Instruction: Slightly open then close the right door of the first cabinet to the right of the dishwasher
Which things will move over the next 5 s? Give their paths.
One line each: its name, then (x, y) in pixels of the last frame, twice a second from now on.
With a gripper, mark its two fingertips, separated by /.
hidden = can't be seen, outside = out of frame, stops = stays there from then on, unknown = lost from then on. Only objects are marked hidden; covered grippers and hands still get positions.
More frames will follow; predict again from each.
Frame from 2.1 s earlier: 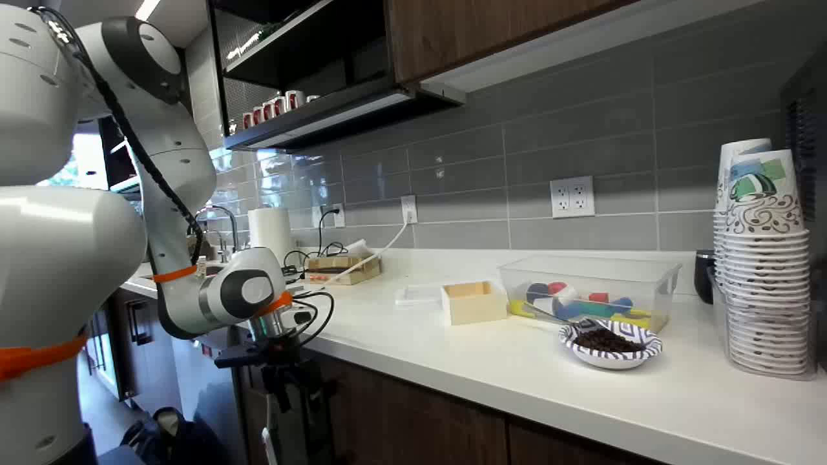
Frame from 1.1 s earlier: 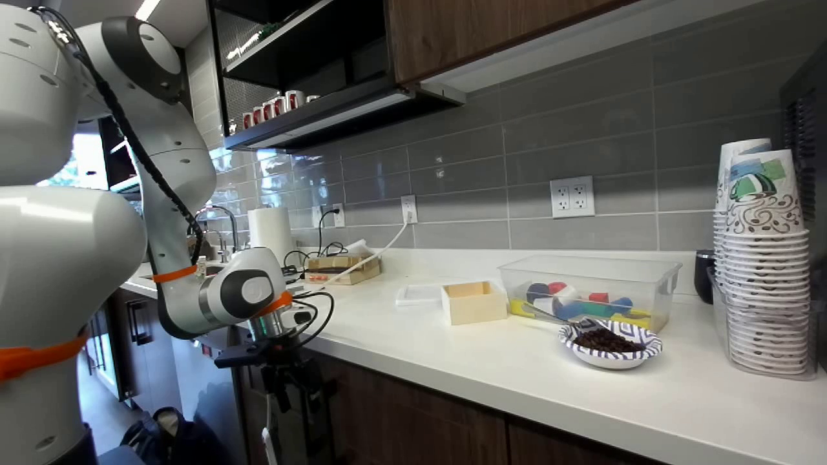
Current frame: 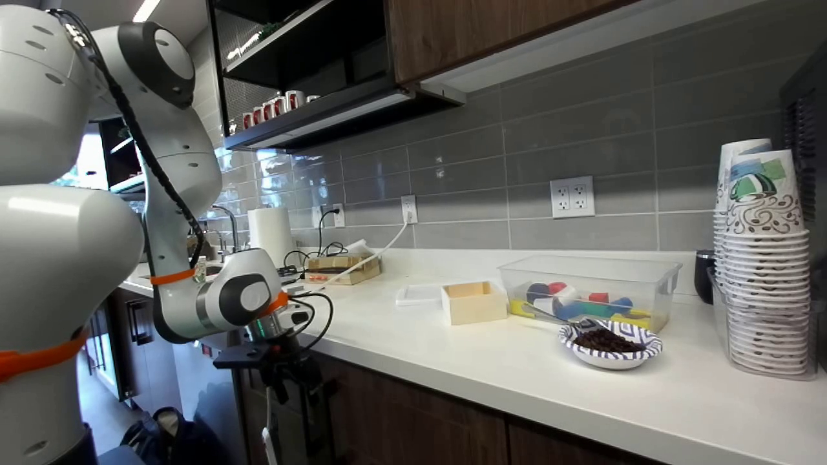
gripper: (314, 401)/(285, 401) (314, 400)/(288, 392) (330, 399)/(306, 386) (340, 398)/(315, 386) (340, 400)/(321, 391) (332, 397)/(328, 396) (332, 397)/(329, 396) (328, 400)/(325, 399) (320, 406)/(317, 405) (309, 416)/(305, 414) (308, 416)/(304, 415)

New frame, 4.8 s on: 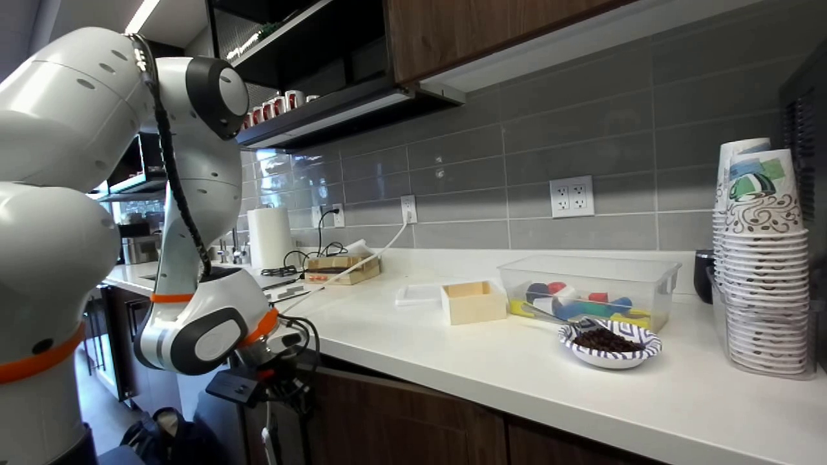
gripper: (309, 416)/(305, 415) (308, 416)/(304, 415) (308, 416)/(304, 415) (308, 416)/(305, 415) (312, 413)/(308, 412) (320, 406)/(317, 405) (326, 402)/(323, 401) (330, 400)/(326, 398) (346, 394)/(328, 390) (343, 388)/(318, 384) (331, 378)/(306, 376)

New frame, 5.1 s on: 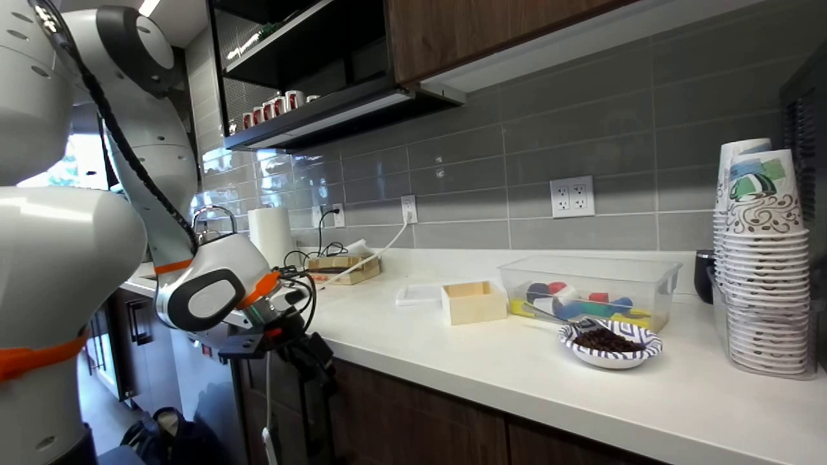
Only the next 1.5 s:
gripper: (331, 375)/(306, 374) (328, 357)/(304, 360) (328, 348)/(303, 351) (320, 339)/(295, 342)

